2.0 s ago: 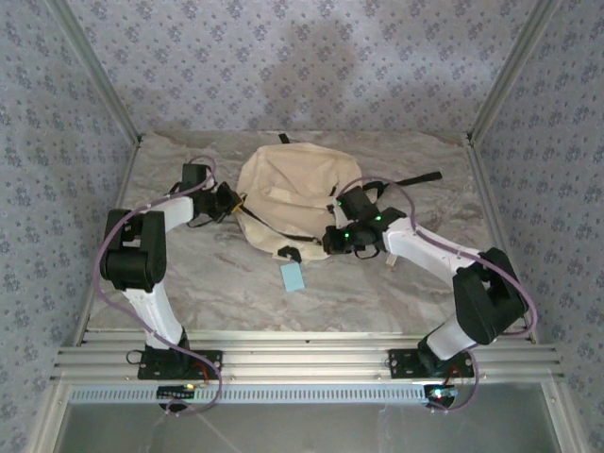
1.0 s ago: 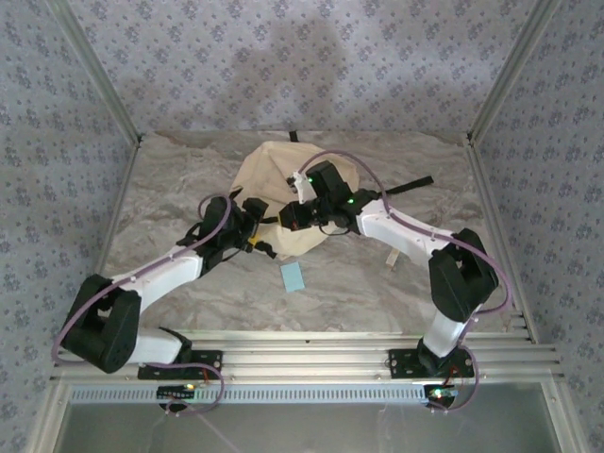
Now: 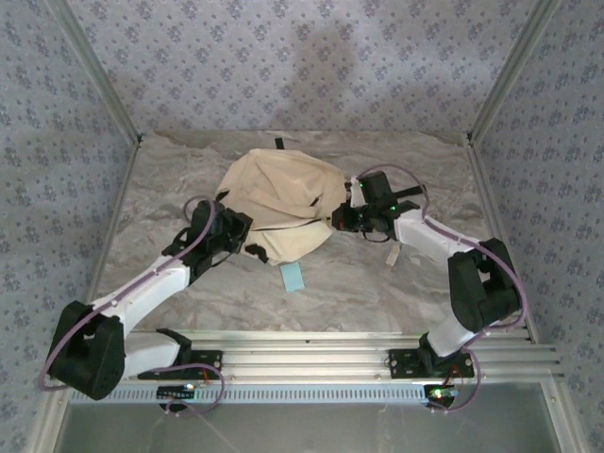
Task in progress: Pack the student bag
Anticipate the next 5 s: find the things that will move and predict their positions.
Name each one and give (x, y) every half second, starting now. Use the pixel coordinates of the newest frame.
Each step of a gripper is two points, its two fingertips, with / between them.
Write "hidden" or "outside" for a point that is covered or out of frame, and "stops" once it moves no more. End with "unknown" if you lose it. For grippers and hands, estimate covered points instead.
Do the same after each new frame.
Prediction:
beige backpack: (282, 203) (274, 201) (268, 192) (262, 190) (259, 189) (257, 191) (260, 195) (269, 195) (269, 196) (272, 199) (274, 200)
robot's left gripper: (249, 221)/(249, 220) (228, 218)/(229, 217) (223, 200)/(229, 190) (227, 235)/(239, 208) (243, 222)/(245, 215) (235, 217)/(235, 216) (229, 234)/(238, 216) (246, 193)/(267, 182) (301, 222)/(307, 220) (302, 188)/(321, 185) (302, 187)/(314, 188)
robot's right gripper: (334, 220)/(335, 220) (313, 208)/(313, 208) (283, 232)/(284, 232) (271, 220)/(271, 220) (270, 223)/(271, 223) (299, 205)/(300, 205) (313, 201)/(320, 203) (325, 193)/(338, 196) (331, 198)/(337, 200) stops

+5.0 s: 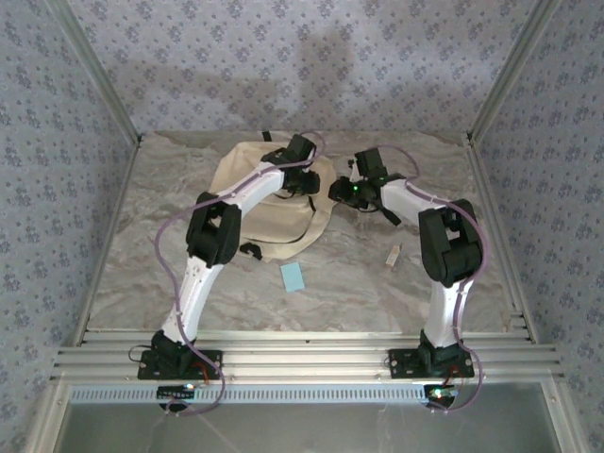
beige backpack: (274, 200) (274, 200) (272, 204) (280, 201) (288, 198) stops
robot's left gripper: (302, 187)/(314, 187) (308, 191)/(308, 191) (289, 178)/(290, 178) (269, 187)/(270, 187) (265, 177)/(273, 174) (288, 184)/(298, 179) (288, 189)/(298, 183) (294, 185)/(295, 185) (283, 186)/(284, 186) (250, 180)/(250, 180) (237, 190)/(237, 189)
robot's right gripper: (331, 195)/(339, 198) (321, 206)/(334, 212) (321, 215)/(322, 215) (331, 212)/(332, 213) (339, 196)/(346, 200) (336, 191)/(347, 196) (320, 190)/(332, 195) (323, 195)/(325, 196) (322, 195)/(322, 195) (324, 196)/(324, 196) (329, 185)/(329, 185)

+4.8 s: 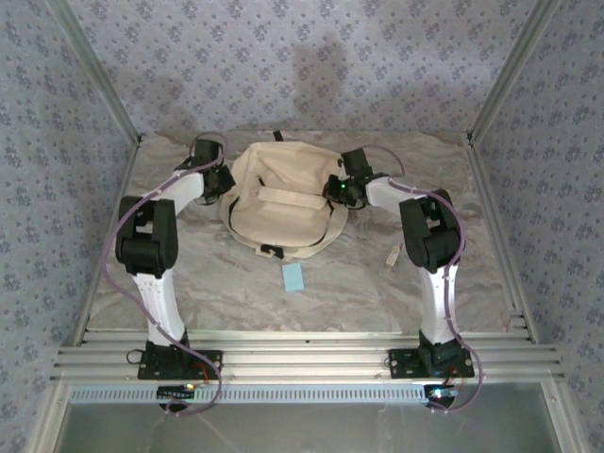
beige backpack: (284, 199) (291, 196) (293, 195) (293, 195) (294, 195) (303, 192) (313, 186) (315, 188) (317, 191) (332, 210) (334, 208)
small whitish eraser: (393, 256) (393, 256) (393, 256) (393, 256) (394, 253) (389, 232) (372, 203) (359, 197) (357, 193) (359, 201) (361, 200)
robot's left gripper: (225, 186)/(226, 186) (259, 199)/(261, 198) (244, 201)/(269, 191) (228, 228)/(253, 217) (239, 229)/(262, 218) (269, 235)/(291, 225) (293, 205)/(319, 203) (283, 169)/(297, 170) (285, 187)/(306, 189) (301, 204)/(324, 207) (311, 199)/(312, 199)
robot's right gripper: (326, 193)/(327, 193) (325, 174)/(339, 178) (359, 207)/(391, 213) (385, 256)/(412, 265) (385, 256)/(402, 263) (386, 221)/(401, 227) (366, 187)/(380, 192) (352, 186)/(364, 190) (350, 185)/(362, 189) (351, 196)/(362, 200) (353, 193)/(364, 198)

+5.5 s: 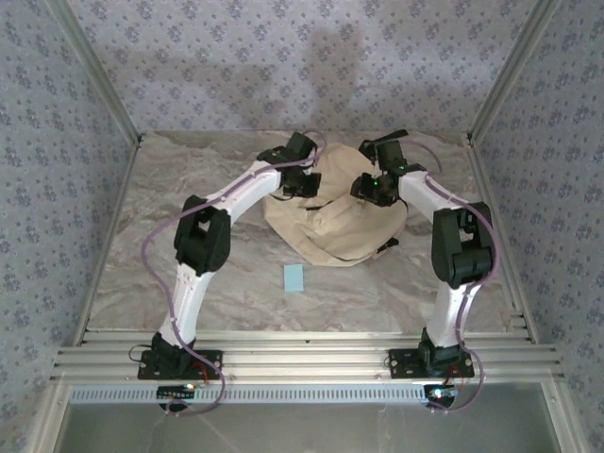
small whitish eraser: (362, 199) (365, 203) (362, 207) (362, 207) (362, 207) (360, 207) (348, 207) (336, 208) (328, 209) (334, 205) (336, 202)
robot's left gripper: (312, 193)/(313, 193) (309, 185)/(309, 184) (302, 183)/(314, 182) (321, 185)/(333, 190) (319, 192)/(326, 196) (319, 194)/(319, 194) (321, 184)/(321, 184) stops
robot's right gripper: (355, 193)/(366, 198) (357, 200)/(368, 205) (355, 202)/(366, 206) (355, 202)/(366, 206) (354, 203)/(365, 207) (354, 203)/(365, 208) (353, 205)/(363, 209) (331, 204)/(341, 208) (319, 209)/(329, 211) (321, 199)/(339, 204) (336, 202)/(354, 207)

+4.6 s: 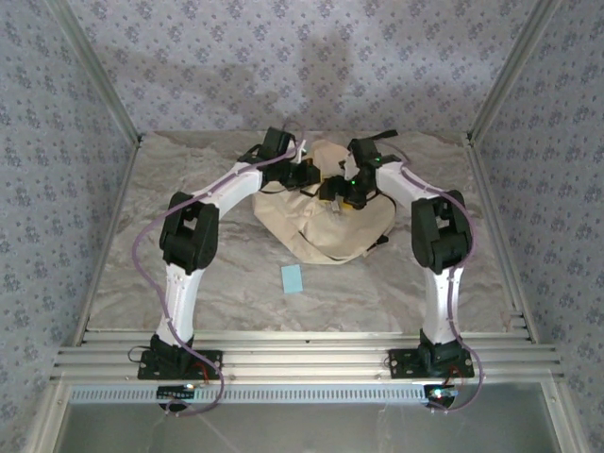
small whitish eraser: (335, 205) (336, 201) (336, 196) (335, 190) (332, 195) (330, 204) hidden hidden hidden hidden hidden
robot's right gripper: (322, 199)/(340, 205) (336, 209)/(355, 214) (334, 227)/(354, 227) (336, 219)/(348, 217) (333, 223)/(344, 220) (330, 227)/(341, 224) (320, 205)/(339, 201) (339, 208)/(352, 208) (333, 196)/(342, 197) (343, 193)/(354, 193) (337, 190)/(342, 191)

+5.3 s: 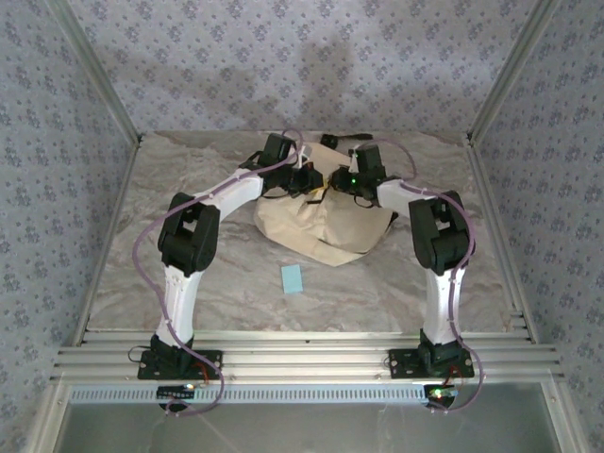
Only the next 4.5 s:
light blue sticky note pad: (292, 278) (292, 278) (292, 278) (292, 280) (298, 264) (304, 248) (344, 211) (371, 193) (370, 192) (366, 191)
robot's left gripper: (326, 185)/(326, 185) (318, 180)/(319, 180) (299, 185)/(309, 179) (253, 200)/(264, 192) (240, 202)/(251, 194) (239, 201)/(251, 192) (276, 177)/(289, 171) (307, 177)/(322, 176) (312, 184)/(327, 188) (315, 188)/(315, 188)
robot's right gripper: (332, 179)/(336, 181) (332, 182)/(340, 185) (310, 245)/(327, 244) (272, 284)/(302, 273) (287, 284)/(308, 278) (291, 269)/(308, 266) (334, 211)/(350, 215) (364, 195)/(378, 201) stops

